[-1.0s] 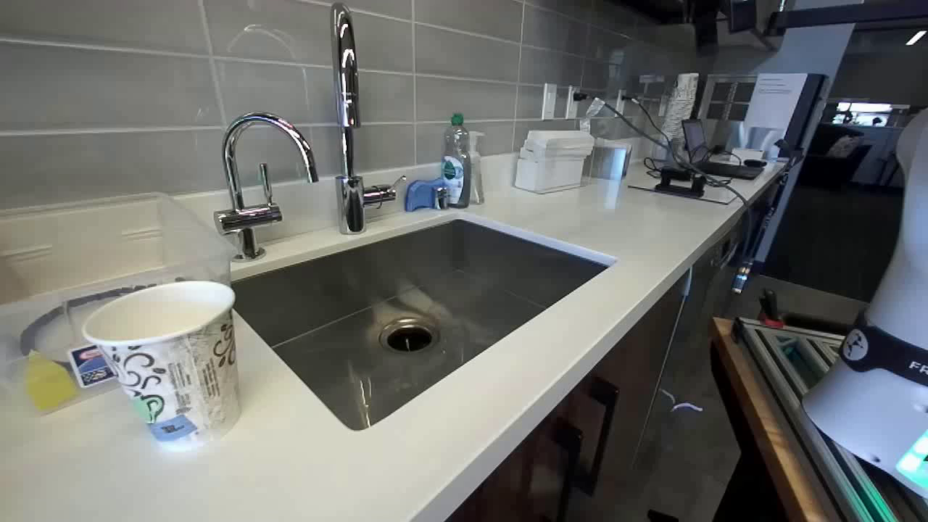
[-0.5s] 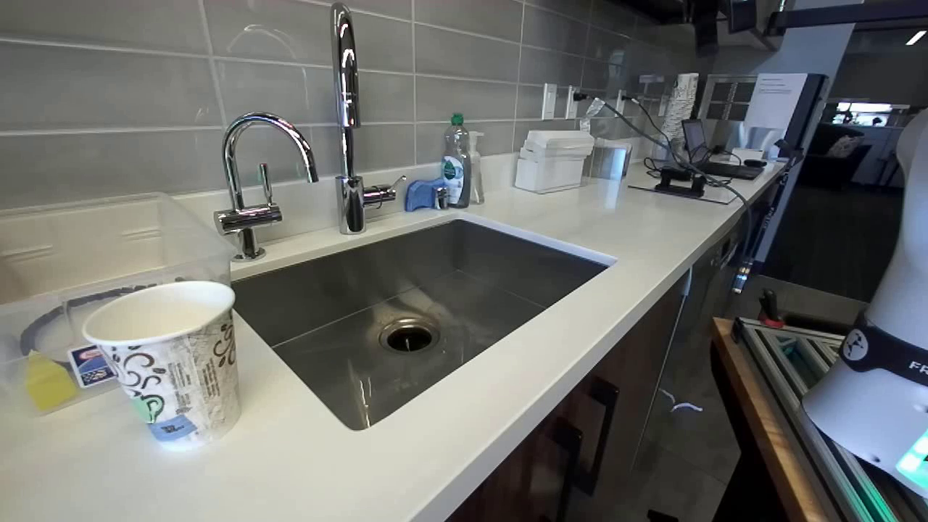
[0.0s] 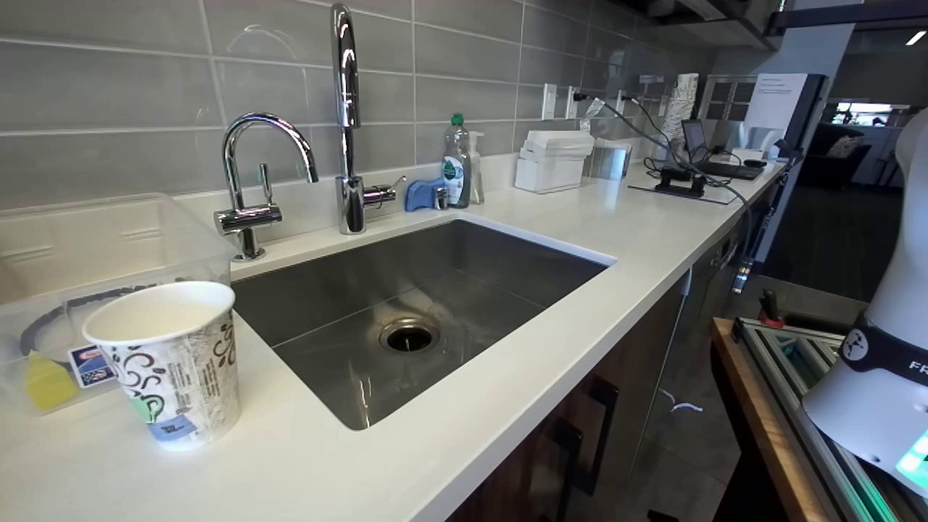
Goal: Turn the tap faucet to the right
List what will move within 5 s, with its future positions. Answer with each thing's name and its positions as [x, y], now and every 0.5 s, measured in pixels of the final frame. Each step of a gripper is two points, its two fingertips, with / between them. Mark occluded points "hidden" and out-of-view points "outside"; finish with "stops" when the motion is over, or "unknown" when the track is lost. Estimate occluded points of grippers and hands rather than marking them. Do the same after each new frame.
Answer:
gripper: [660, 14]/outside outside outside [350, 4]/[350, 4] [347, 4]/[346, 4] [333, 26]/[332, 25] [334, 37]/[333, 37] [333, 38]/[333, 37] [333, 38]/[332, 38] [331, 43]/[330, 43] [355, 40]/[354, 40]

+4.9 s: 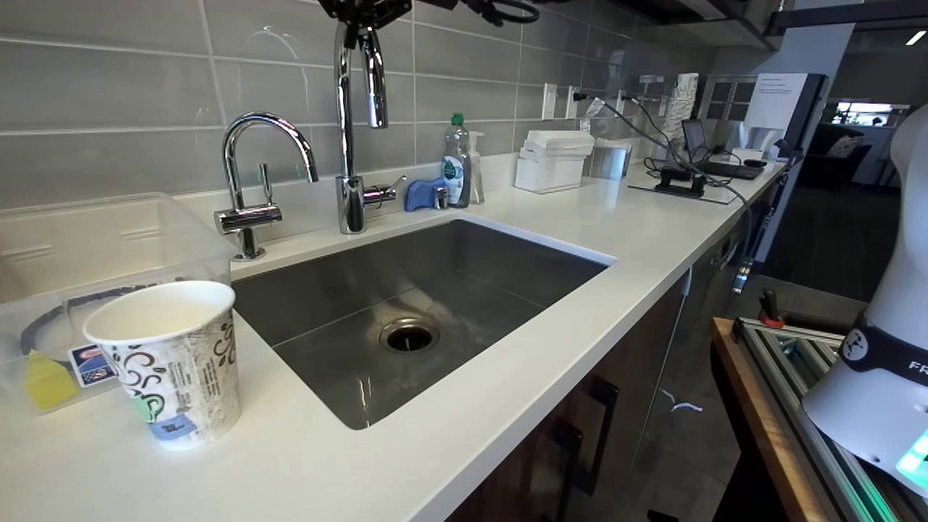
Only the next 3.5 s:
tall chrome gooseneck faucet: [360, 116] [382, 116] [392, 116] stops
gripper: [348, 40]/[347, 40] [398, 45]/[397, 45] [418, 49]/[417, 49] [424, 45]/[424, 45] [429, 44]/[429, 44] [456, 61]/[455, 61] [521, 56]/[503, 65] [566, 28]/[530, 46]

